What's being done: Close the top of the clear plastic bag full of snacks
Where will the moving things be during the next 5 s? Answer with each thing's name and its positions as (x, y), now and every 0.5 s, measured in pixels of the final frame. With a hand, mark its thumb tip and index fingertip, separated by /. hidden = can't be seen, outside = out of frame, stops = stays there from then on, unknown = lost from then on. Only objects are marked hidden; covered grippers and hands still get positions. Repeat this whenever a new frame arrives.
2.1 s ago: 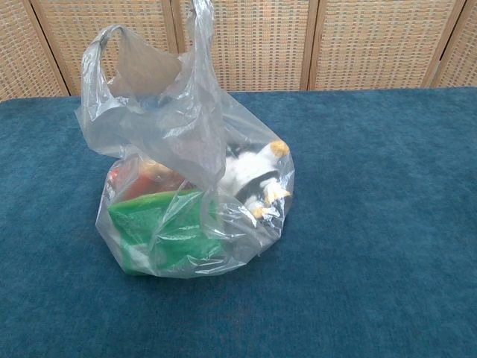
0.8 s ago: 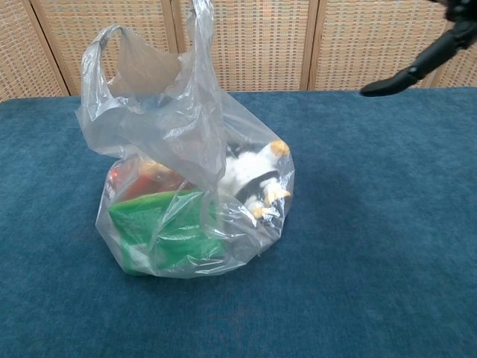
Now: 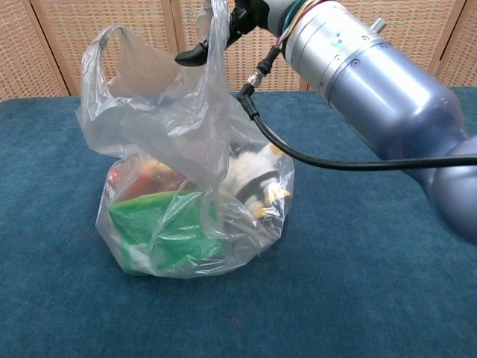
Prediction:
clear plastic bag of snacks: (187, 164) (186, 162) (186, 155) (187, 151) (188, 149) (190, 145) stops
left robot hand: outside outside outside outside outside (5, 0)/(29, 15) (30, 2)/(81, 11) (54, 5)/(109, 26) (72, 3)/(134, 17) (93, 0)/(158, 0) (101, 0)/(175, 0)
right robot hand: (176, 59)/(195, 0) (151, 23)/(179, 0) outside outside outside outside outside outside outside outside outside

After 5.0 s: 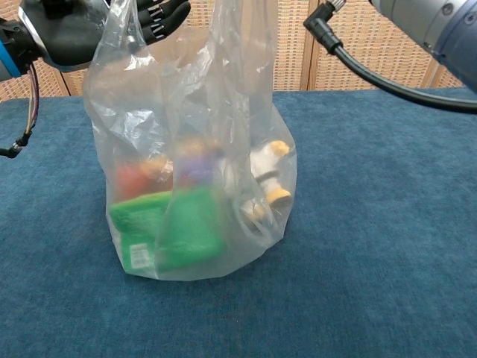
clear plastic bag of snacks: (192, 142) (191, 137) (186, 134) (187, 132) (188, 135) (192, 139) (196, 143) (203, 141) (214, 136) (206, 140) (201, 146)
left robot hand: (101, 0)/(175, 0) (92, 0)/(168, 0) (90, 0)/(165, 0) (110, 0)/(195, 0) (120, 0)/(209, 0) (141, 0)/(234, 0) (160, 0)/(258, 0) (198, 0)/(291, 0) (250, 0)/(317, 0) (259, 11)/(316, 0) (257, 45)/(307, 4)

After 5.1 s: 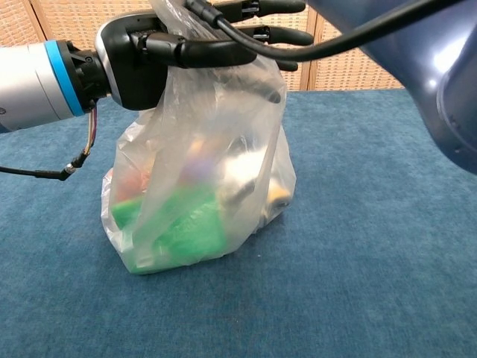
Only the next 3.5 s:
clear plastic bag of snacks: (200, 147) (202, 145) (201, 142) (199, 137) (198, 133) (198, 128) (191, 121) (164, 121)
left robot hand: (256, 54)/(305, 5) (287, 60)/(315, 1) (295, 51)/(305, 0) (290, 28)/(295, 0) (282, 2)/(287, 0) outside outside outside

